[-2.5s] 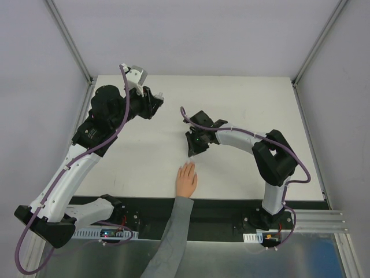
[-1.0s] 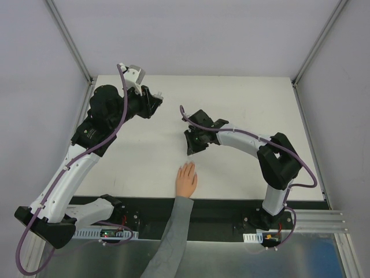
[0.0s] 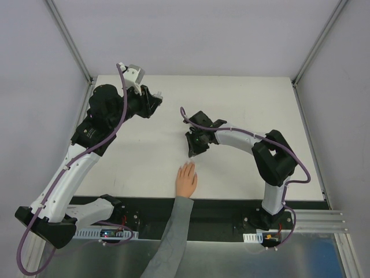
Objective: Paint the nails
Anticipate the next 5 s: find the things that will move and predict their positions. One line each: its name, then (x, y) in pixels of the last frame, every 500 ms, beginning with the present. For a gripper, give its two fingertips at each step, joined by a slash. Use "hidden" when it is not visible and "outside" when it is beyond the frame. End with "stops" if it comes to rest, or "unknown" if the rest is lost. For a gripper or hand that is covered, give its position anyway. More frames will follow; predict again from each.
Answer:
clear nail polish bottle: (157, 97) (158, 97) (158, 96) (158, 96) (158, 96) (158, 96) (158, 95) (158, 95) (168, 101) (174, 111) (176, 118)
white nail polish brush cap: (191, 156) (191, 155) (192, 153) (192, 153) (191, 154) (190, 155) (191, 155) (193, 153) (202, 132) (199, 111) (192, 99)
robot's left gripper: (158, 97)/(161, 99) (158, 97)/(161, 99) (158, 96)/(162, 98) (158, 96)/(162, 98) (158, 96)/(162, 98) (158, 96)/(162, 98) (158, 96)/(161, 97) (158, 96)/(161, 97) (166, 99)/(169, 101) (178, 116)/(179, 119) (178, 117)/(179, 121)
robot's right gripper: (191, 156)/(192, 155) (191, 155)/(193, 154) (192, 152)/(194, 152) (190, 151)/(192, 151) (190, 154)/(191, 154) (191, 154)/(192, 154) (192, 154)/(193, 154) (193, 153)/(194, 153) (202, 135)/(204, 134) (202, 101)/(203, 100) (191, 97)/(192, 97)

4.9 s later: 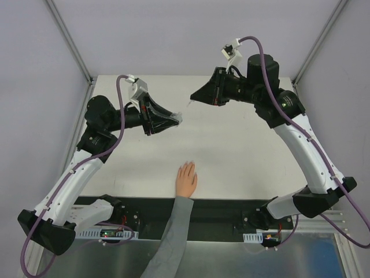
white nail polish brush cap: (193, 98) (189, 100) (184, 103) stops
robot's right gripper: (192, 96)/(194, 96) (189, 97)/(190, 97) (183, 101)/(184, 100) (183, 100)/(184, 100) (185, 100)/(186, 100) (184, 100)/(185, 100) (184, 100)/(185, 100) (182, 100)/(184, 100) stops

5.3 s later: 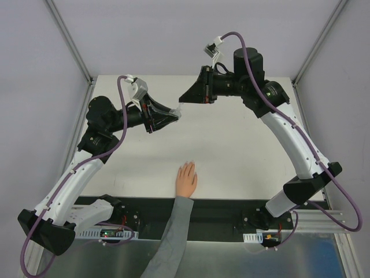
clear nail polish bottle: (175, 114) (175, 113) (176, 111) (180, 107) (185, 103) (189, 103) (186, 115) (186, 122) (185, 121) (184, 115) (182, 109)
white nail polish brush cap: (181, 102) (181, 103) (180, 104) (183, 100) (188, 96) (193, 95) (191, 107) (191, 114) (191, 112) (188, 108) (185, 103)
robot's left gripper: (177, 112)/(179, 115) (176, 110)/(178, 113) (177, 109)/(178, 112) (179, 107)/(181, 110) (187, 99)/(190, 102) (190, 98)/(193, 101) (188, 115)/(189, 118) (188, 120)/(188, 124) (188, 118)/(188, 122) (188, 116)/(189, 119) (186, 94)/(189, 97)
robot's right gripper: (180, 100)/(181, 100) (180, 102)/(181, 102) (179, 103)/(180, 103) (179, 103)/(180, 103) (189, 95)/(191, 95) (190, 103)/(201, 105) (196, 113)/(199, 104) (191, 111)/(191, 103) (190, 116)/(190, 111) (188, 112)/(188, 111) (188, 90)/(190, 90)

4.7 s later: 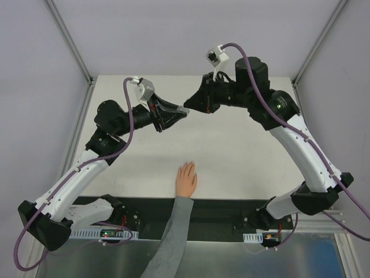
clear nail polish bottle: (183, 111) (181, 109) (181, 117) (182, 123) (182, 121) (184, 111) (186, 103) (181, 116) (184, 125) (185, 123) (192, 106)
white nail polish brush cap: (186, 105) (184, 102) (185, 109) (185, 115) (183, 113) (186, 104) (188, 97) (184, 109) (187, 118) (187, 115) (194, 99)
robot's left gripper: (185, 108)/(187, 111) (186, 97)/(188, 100) (183, 119)/(184, 122) (185, 123)/(186, 126) (184, 119)/(185, 122) (185, 105)/(187, 107) (184, 97)/(187, 99) (181, 114)/(183, 118) (186, 124)/(187, 127) (188, 123)/(188, 126) (191, 104)/(194, 107)
robot's right gripper: (185, 105)/(186, 104) (185, 95)/(192, 94) (186, 107)/(190, 98) (181, 111)/(181, 105) (179, 112)/(179, 110) (183, 95)/(184, 94) (183, 96)/(195, 94) (189, 110)/(202, 96) (187, 118)/(191, 106) (185, 115)/(186, 112) (189, 97)/(191, 97)

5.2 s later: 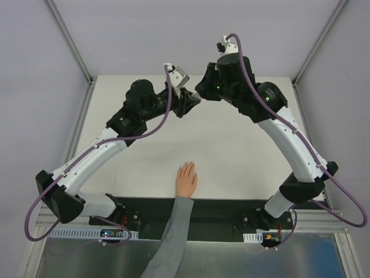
clear nail polish bottle: (196, 97) (185, 106) (186, 122) (186, 121) (183, 113) (188, 103) (188, 112) (189, 120) (189, 119) (184, 111) (181, 106)
white nail polish brush cap: (198, 92) (189, 100) (188, 114) (186, 112) (182, 106) hidden (191, 108) (191, 112) (190, 110) (184, 104) (183, 99)
robot's left gripper: (197, 95)/(199, 98) (186, 104)/(189, 107) (188, 121)/(189, 123) (188, 118)/(189, 121) (187, 113)/(188, 115) (195, 96)/(198, 99) (187, 107)/(190, 110) (193, 121)/(193, 125) (192, 118)/(193, 122) (185, 109)/(187, 111) (184, 104)/(187, 107)
robot's right gripper: (198, 88)/(200, 88) (190, 102)/(206, 99) (185, 108)/(187, 98) (182, 111)/(182, 106) (180, 107)/(180, 106) (195, 89)/(198, 89) (189, 105)/(202, 95) (189, 111)/(190, 103) (189, 111)/(188, 107) (182, 101)/(184, 101) (185, 102)/(196, 99)

